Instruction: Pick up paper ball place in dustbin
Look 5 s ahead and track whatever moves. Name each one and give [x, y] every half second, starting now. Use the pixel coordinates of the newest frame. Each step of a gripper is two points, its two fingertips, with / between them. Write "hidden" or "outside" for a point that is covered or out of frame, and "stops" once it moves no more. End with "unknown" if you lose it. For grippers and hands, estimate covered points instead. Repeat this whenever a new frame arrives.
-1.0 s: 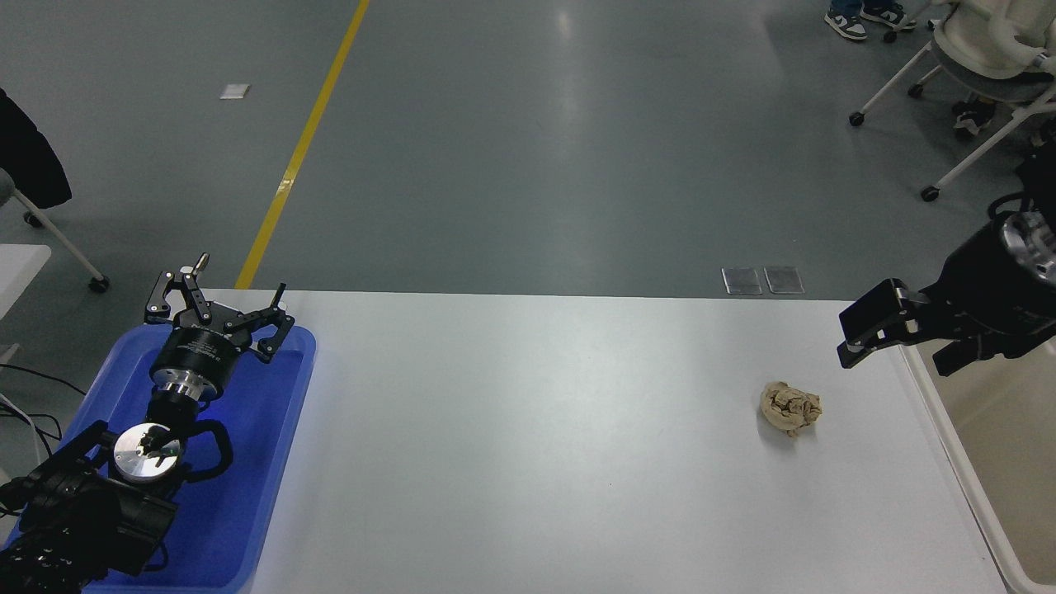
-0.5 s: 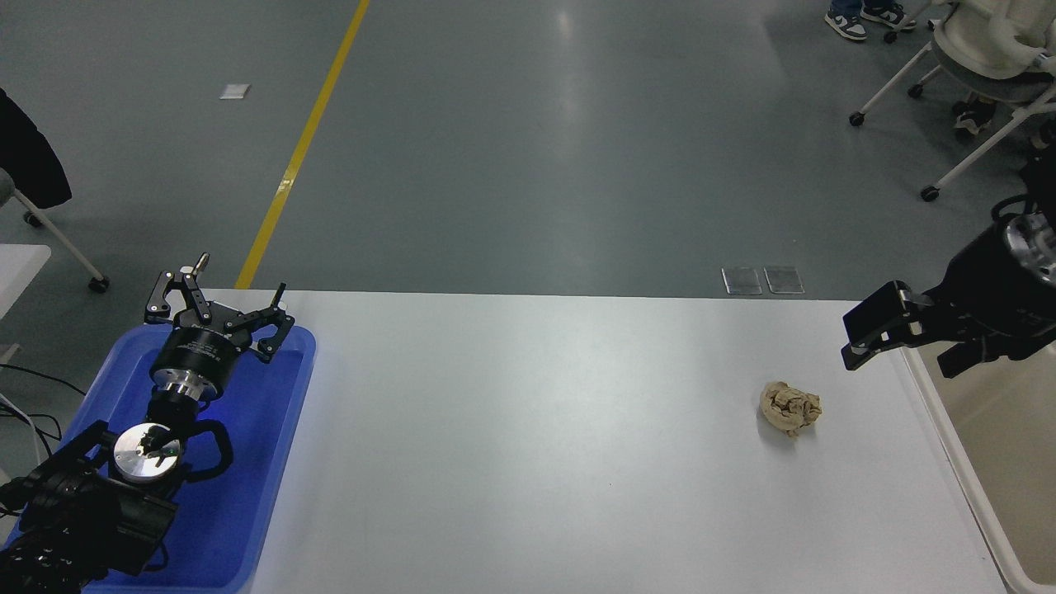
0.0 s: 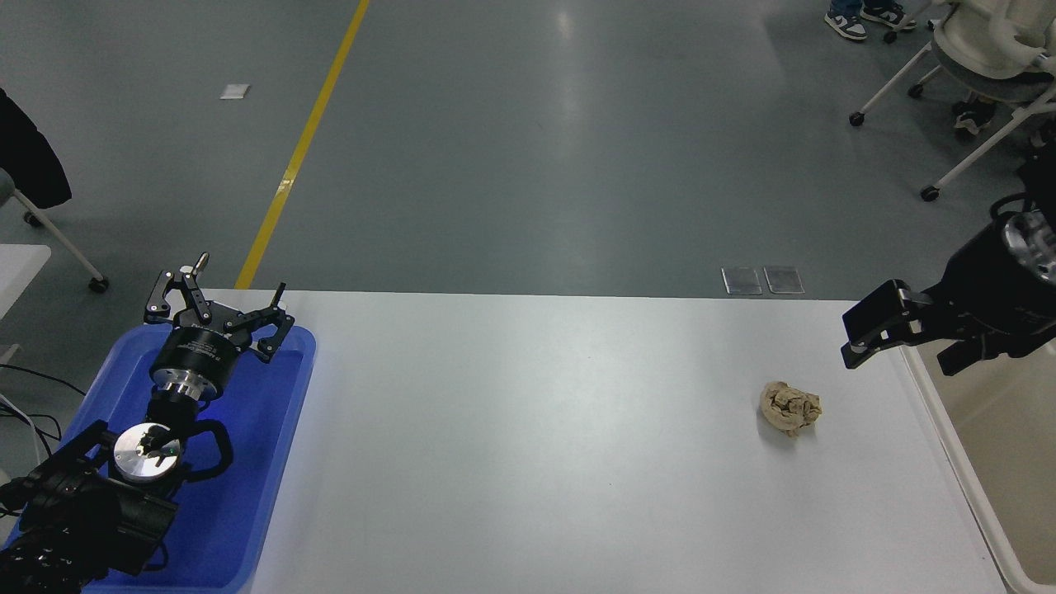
robot's right gripper: [851, 358]/[942, 366] [850, 358]/[940, 364] [843, 344]/[933, 346] [835, 315]/[923, 317] [819, 254]/[902, 259] [816, 221]/[893, 232] [792, 260]/[861, 271] [775, 317]/[839, 329] [760, 366]/[822, 377] [759, 392]/[820, 403] [782, 403]/[789, 404]

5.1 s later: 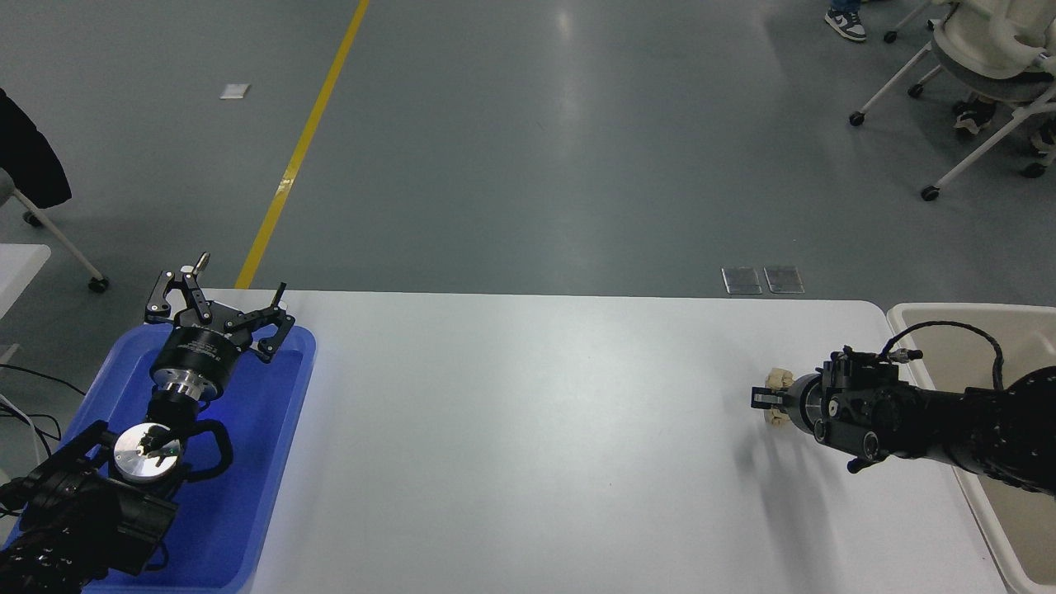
crumpled brown paper ball: [784, 398] [835, 321] [888, 235] [921, 178] hidden hidden hidden hidden hidden hidden hidden
robot's right gripper: [783, 399]/[787, 399] [825, 339]/[829, 340] [881, 244]/[881, 244] [927, 161]/[927, 161] [959, 181]/[959, 181] outside outside outside outside [1045, 403]/outside [994, 276]/[1016, 338]

